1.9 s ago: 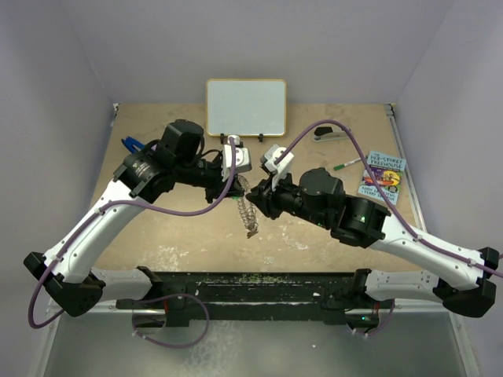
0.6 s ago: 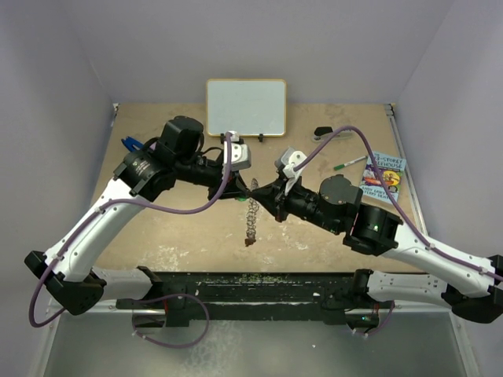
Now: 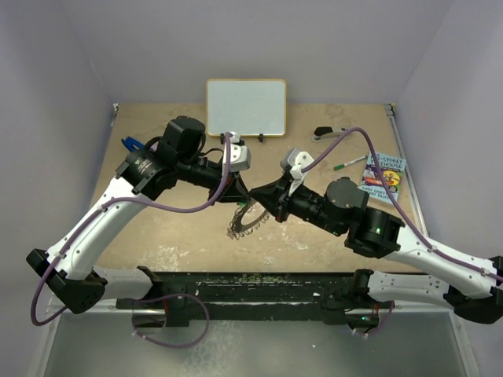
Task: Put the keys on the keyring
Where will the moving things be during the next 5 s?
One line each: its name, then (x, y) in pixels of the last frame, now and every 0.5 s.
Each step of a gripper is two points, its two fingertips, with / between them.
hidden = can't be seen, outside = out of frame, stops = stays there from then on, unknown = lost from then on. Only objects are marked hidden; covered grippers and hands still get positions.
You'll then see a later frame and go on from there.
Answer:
large metal keyring with small loops: (248, 218) (255, 221) (257, 223) (251, 226) (243, 229) (238, 223) (238, 223) (242, 219) (245, 219) (246, 217) (248, 222)
green-tagged key: (241, 203) (244, 210) (246, 216) (242, 219) (235, 219) (228, 210) (228, 209) (230, 209) (232, 211) (234, 213) (236, 215)
red-tagged key: (234, 232) (254, 255) (262, 254) (245, 256) (224, 255) (220, 235) (228, 243) (238, 251) (246, 251) (241, 247) (254, 253)
robot's left gripper: (253, 200)/(253, 201) (254, 208)/(254, 209) (255, 213)/(255, 214) (254, 217)/(254, 217) (245, 217)/(245, 218) (240, 209)/(240, 209) (239, 208)/(239, 208) (240, 207)/(239, 207) (243, 210)/(243, 211) stops
robot's right gripper: (250, 189)/(250, 189) (248, 192)/(248, 192) (250, 194)/(250, 194) (257, 197)/(259, 194) (258, 204)/(262, 198) (246, 205)/(250, 198) (239, 204)/(244, 198) (240, 199)/(240, 199) stops

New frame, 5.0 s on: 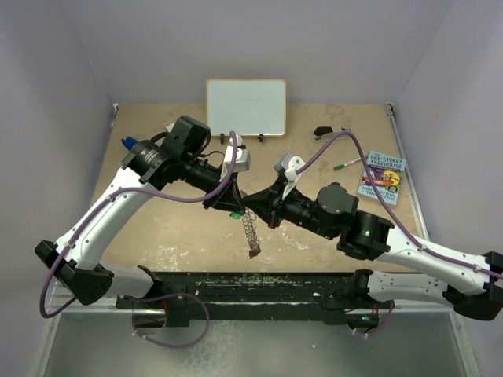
large metal keyring with small loops: (248, 221) (247, 222) (245, 220) (242, 218) (243, 223) (247, 229) (245, 227) (250, 229) (246, 211) (242, 191) (246, 191)
red-tagged key: (254, 253) (251, 256) (245, 253) (238, 250) (245, 257) (254, 257) (252, 258) (260, 255) (243, 230) (224, 204) hidden
robot's left gripper: (246, 212)/(246, 212) (245, 209)/(245, 209) (244, 207)/(244, 207) (241, 207)/(241, 207) (241, 208)/(241, 208) (245, 221)/(245, 222) (244, 216)/(244, 217) (242, 217)/(242, 218) (233, 194)/(233, 195) (237, 175)/(237, 177) (244, 178)/(244, 180)
robot's right gripper: (243, 197)/(243, 197) (244, 198)/(244, 198) (247, 200)/(247, 200) (244, 200)/(244, 200) (244, 202)/(244, 202) (244, 202)/(244, 202) (245, 201)/(245, 201) (250, 207)/(251, 206) (273, 202)/(301, 191) (292, 204)/(322, 206) (290, 203)/(320, 206)

